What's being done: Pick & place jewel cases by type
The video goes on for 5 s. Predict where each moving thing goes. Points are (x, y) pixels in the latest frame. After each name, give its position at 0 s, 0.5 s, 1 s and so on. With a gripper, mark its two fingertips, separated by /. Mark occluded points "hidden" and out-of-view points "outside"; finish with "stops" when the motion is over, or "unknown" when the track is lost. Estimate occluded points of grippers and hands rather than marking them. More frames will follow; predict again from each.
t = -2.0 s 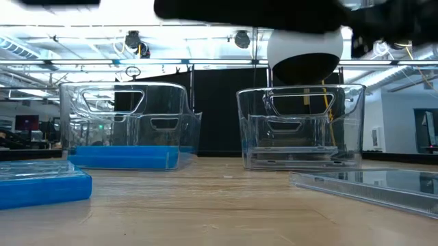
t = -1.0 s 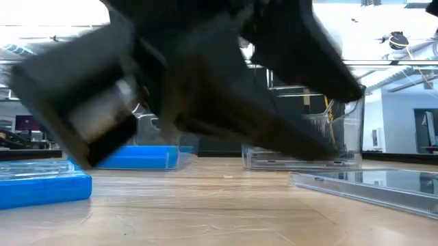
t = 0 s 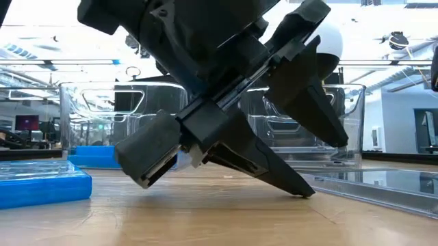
clear jewel case with black insert: (390, 187) (399, 185) (406, 183) (408, 183) (408, 183) (410, 184) (413, 188) (414, 188) (410, 187) (403, 187) (400, 188)
left gripper: (313, 193)/(345, 143) (336, 183)/(358, 133) (340, 175)/(356, 129) (337, 180)/(355, 134) (351, 189)/(372, 141) (364, 194)/(386, 145) (368, 194)/(388, 144) (375, 192)/(393, 139) (396, 194)/(410, 137) (414, 200)/(426, 144) (399, 191)/(407, 157)

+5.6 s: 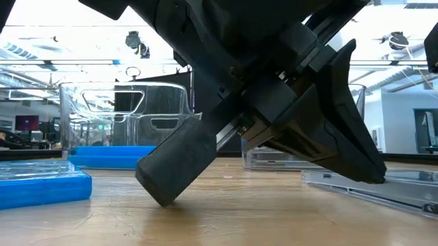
clear jewel case with black insert: (396, 188) (399, 189) (400, 191) (402, 197) (398, 197) (392, 197) (391, 197) (394, 198) (412, 200) (424, 210) (427, 219)
left gripper: (381, 181)/(385, 173) (357, 182)/(362, 174) (356, 193)/(377, 161) (319, 200)/(358, 148) (334, 211)/(381, 155) (301, 199)/(342, 155) (282, 188)/(314, 155) (291, 195)/(327, 160) (334, 204)/(364, 159) (360, 229)/(400, 165) (364, 245)/(413, 169)

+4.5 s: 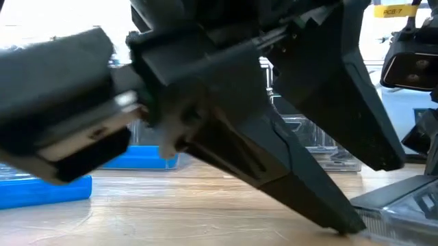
clear jewel case with black insert: (424, 210) (427, 219) (424, 218) (422, 216) (419, 218) (423, 217) (414, 216) stops
left gripper: (360, 229)/(400, 165) (364, 245)/(413, 169) (355, 242)/(405, 165) (348, 237)/(392, 164) (346, 232)/(388, 163) (355, 235)/(399, 163) (333, 220)/(370, 160) (325, 218)/(365, 160) (327, 226)/(375, 162) (301, 191)/(334, 141) (303, 181)/(328, 140)

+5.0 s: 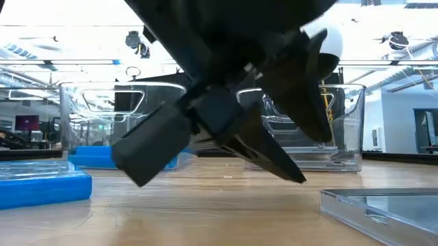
left gripper: (303, 181)/(328, 140) (326, 195)/(348, 156) (339, 205)/(368, 163) (332, 206)/(367, 156) (319, 202)/(350, 154) (323, 121)/(355, 76) (308, 75)/(332, 40) (241, 73)/(267, 55) (216, 75)/(248, 62) (205, 74)/(237, 60) (193, 81)/(227, 65)

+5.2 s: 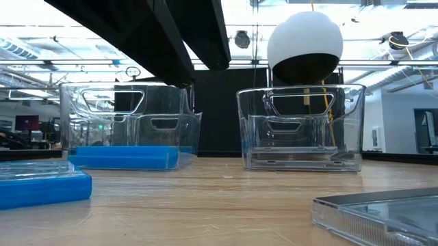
clear jewel case with black insert: (407, 217) (405, 218) (401, 218) (397, 219) hidden hidden hidden hidden hidden hidden (320, 60)
left gripper: (188, 84)/(223, 67) (188, 84)/(223, 67) (189, 84)/(224, 67) (188, 85)/(223, 67) (183, 87)/(218, 69) (178, 89)/(213, 71) (58, 0)/(94, 33) outside outside outside outside

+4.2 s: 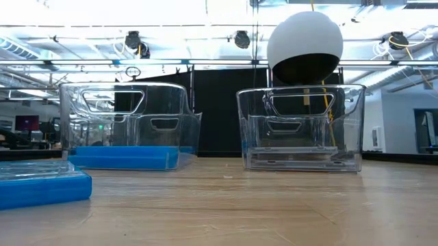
clear jewel case with black insert: hidden hidden (320, 60) (303, 51) (309, 72) (305, 67) (302, 97) hidden hidden hidden hidden
left gripper: outside outside outside (26, 34)/(77, 22) (76, 51)/(108, 36) (96, 57)/(121, 44) (110, 55)/(133, 41) outside outside outside outside
right gripper: outside outside (307, 33)/(304, 26) (322, 14)/(320, 10) (333, 41)/(331, 33) (331, 38)/(328, 29) (322, 69)/(319, 61) outside outside outside outside

